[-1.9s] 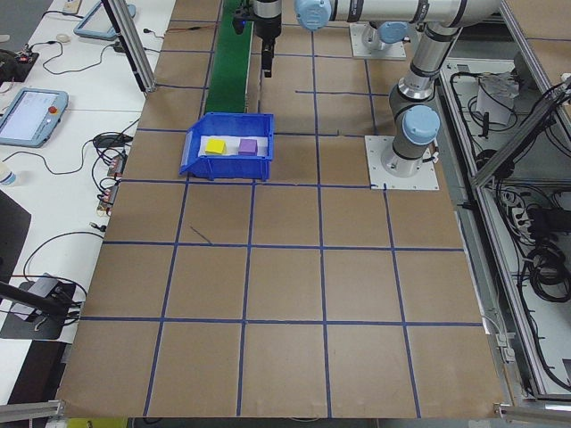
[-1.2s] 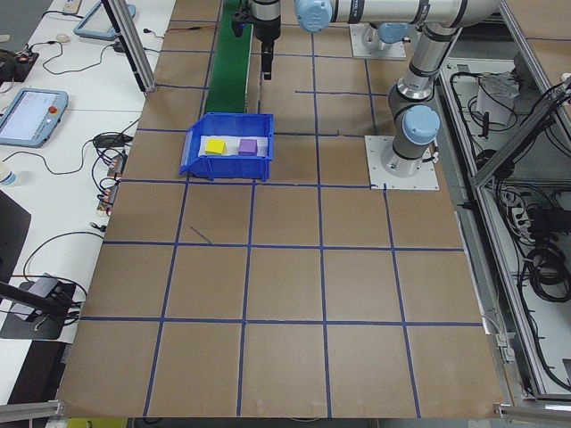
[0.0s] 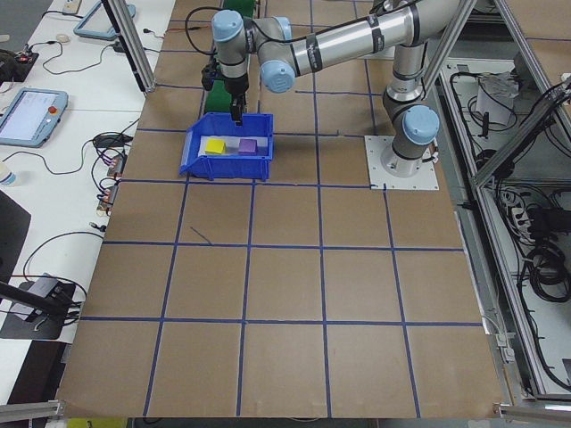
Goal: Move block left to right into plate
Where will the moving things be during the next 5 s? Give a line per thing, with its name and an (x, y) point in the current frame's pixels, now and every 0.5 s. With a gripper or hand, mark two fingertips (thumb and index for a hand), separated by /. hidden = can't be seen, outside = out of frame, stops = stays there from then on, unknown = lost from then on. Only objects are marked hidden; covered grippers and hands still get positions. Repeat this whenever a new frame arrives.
purple block: (248, 147) (248, 147) (248, 147) (248, 147) (248, 147) (248, 147) (249, 147) (250, 147) (245, 135) (237, 113) (228, 90)
human hand: outside outside outside outside outside outside outside (20, 50)/(27, 48) (21, 47)/(28, 45) (25, 42)/(31, 40) (28, 37)/(34, 34)
robot's left gripper: (239, 124)/(243, 105) (237, 139)/(240, 121) (242, 146)/(245, 128) (248, 150)/(251, 132) (249, 153)/(252, 135) (245, 152)/(248, 134) (245, 151)/(248, 133) (250, 151)/(251, 146) (246, 148)/(246, 146) (232, 110)/(233, 107) (227, 74)/(229, 71)

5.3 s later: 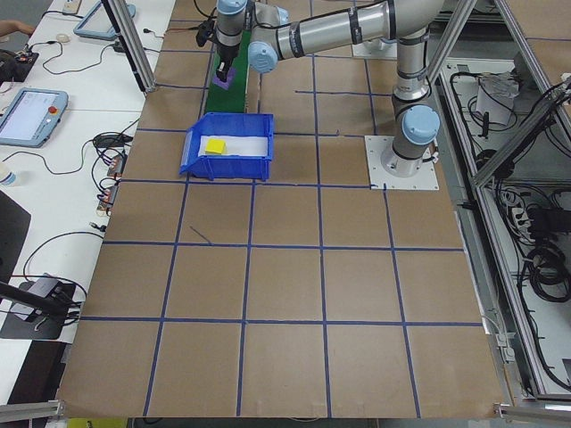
purple block: (224, 78) (226, 85) (227, 88) (229, 86) hidden hidden (230, 69) (231, 65) (232, 61) (233, 57) (234, 53)
yellow block: (215, 147) (215, 147) (215, 147) (215, 147) (215, 147) (215, 147) (215, 147) (215, 147) (213, 123) (213, 94) (222, 76)
human hand: (29, 34)/(36, 31) (29, 35)/(35, 32) (29, 35)/(35, 33) (29, 35)/(36, 32) (30, 29)/(37, 30) (31, 24)/(39, 26) (33, 20)/(41, 22) (23, 9)/(40, 19) (23, 9)/(39, 21) (25, 12)/(38, 23) (14, 6)/(35, 17)
robot's left gripper: (224, 79)/(227, 72) (225, 92)/(232, 74) (223, 95)/(231, 79) (213, 108)/(219, 90) (206, 137)/(211, 118) (207, 151)/(212, 132) (210, 153)/(214, 136) (210, 151)/(211, 146) (205, 140)/(206, 136) (208, 87)/(210, 82) (219, 74)/(221, 69)

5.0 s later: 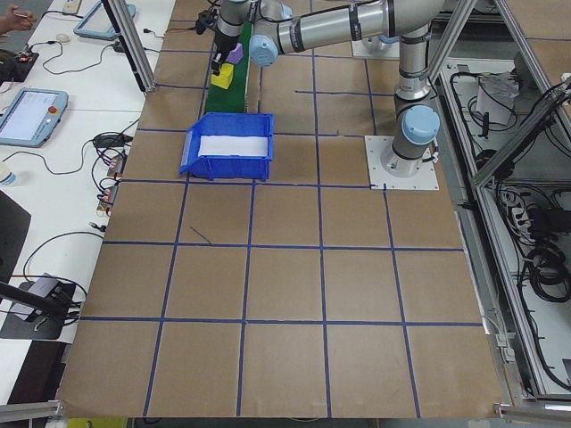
purple block: (234, 53) (234, 49) (235, 44) (235, 39) (235, 35) (236, 30) (237, 25) (237, 21) (238, 17) (239, 12) hidden
yellow block: (222, 76) (224, 85) (224, 93) (223, 93) (224, 88) (225, 82) (226, 77) (227, 72) (227, 67) (228, 61) (229, 56)
human hand: (14, 6)/(35, 17) outside outside outside outside (7, 36)/(12, 41) (13, 54)/(22, 50) stops
robot's left gripper: (219, 73)/(221, 69) (220, 87)/(223, 81) (215, 96)/(223, 81) (215, 89)/(222, 75) (251, 78)/(256, 62) (264, 81)/(267, 65) stops
robot's right gripper: outside outside outside outside (244, 1)/outside (240, 6)/outside (236, 12)/(243, 5) (232, 17)/(240, 9) (236, 20)/(240, 17) (239, 12)/(241, 9) outside

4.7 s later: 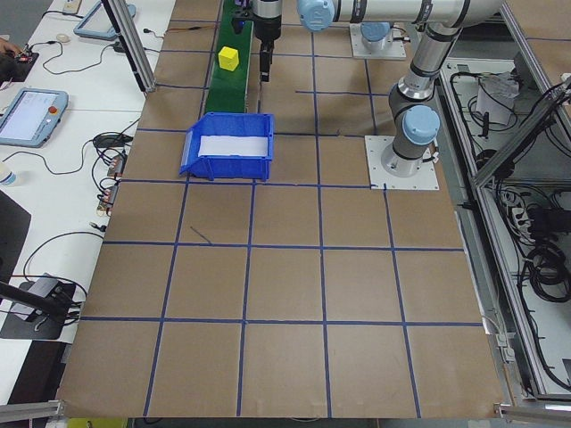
yellow block: (228, 59) (229, 55) (230, 50) (231, 45) (232, 40) (232, 36) (233, 32) (233, 28) (233, 24) (234, 19) (234, 12)
robot's right gripper: (242, 2)/outside outside outside outside outside outside outside outside (233, 7)/outside (229, 11)/(236, 4) (230, 20)/(235, 16)

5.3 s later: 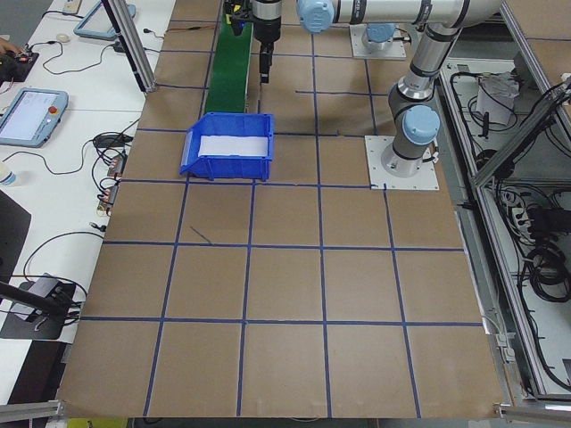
robot's right gripper: (234, 21)/(236, 19) (241, 6)/(242, 4) outside outside outside outside outside outside outside outside outside

